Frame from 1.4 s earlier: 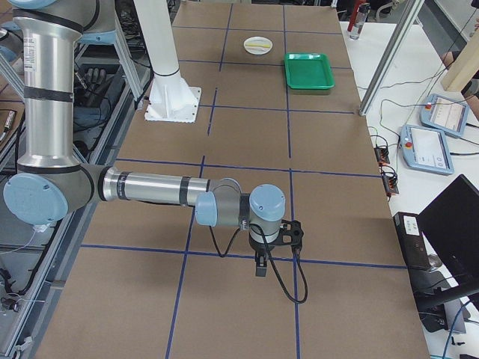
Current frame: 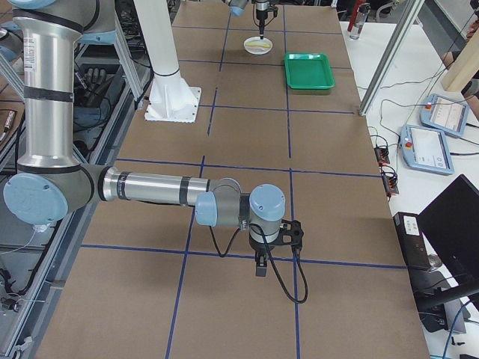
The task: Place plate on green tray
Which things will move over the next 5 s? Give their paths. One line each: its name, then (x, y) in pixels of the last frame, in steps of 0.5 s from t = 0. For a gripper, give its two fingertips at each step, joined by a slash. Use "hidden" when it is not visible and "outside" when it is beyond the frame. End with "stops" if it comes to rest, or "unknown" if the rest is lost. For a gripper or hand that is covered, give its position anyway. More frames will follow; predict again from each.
white plate with yellow utensil: (257, 46) (258, 46) (258, 45) (258, 45) (257, 42) (254, 36) (256, 33) (278, 41) (299, 49) (304, 57) (308, 65)
right gripper: (262, 39)/(262, 36) (260, 41)/(260, 38) (259, 40)/(260, 38) (259, 40)/(259, 38) (258, 37)/(258, 35) (256, 31)/(256, 30) (258, 28)/(258, 27) (276, 35)/(276, 33) (295, 42)/(295, 40) (298, 49)/(298, 47) (300, 57)/(299, 55)

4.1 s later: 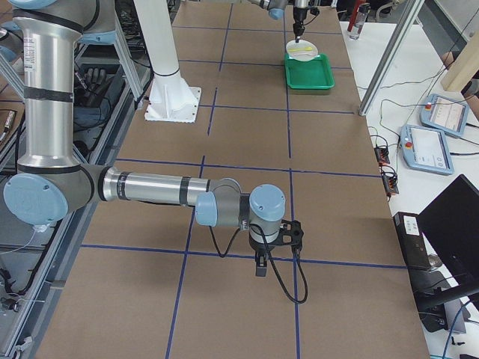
white plate with yellow utensil: (302, 50) (305, 58) (308, 66) (310, 70) stops
right gripper: (297, 43)/(297, 40) (299, 50)/(298, 48) (300, 58)/(299, 55) (301, 57)/(300, 55) (300, 43)/(299, 41) (300, 30)/(299, 28) outside outside outside outside outside

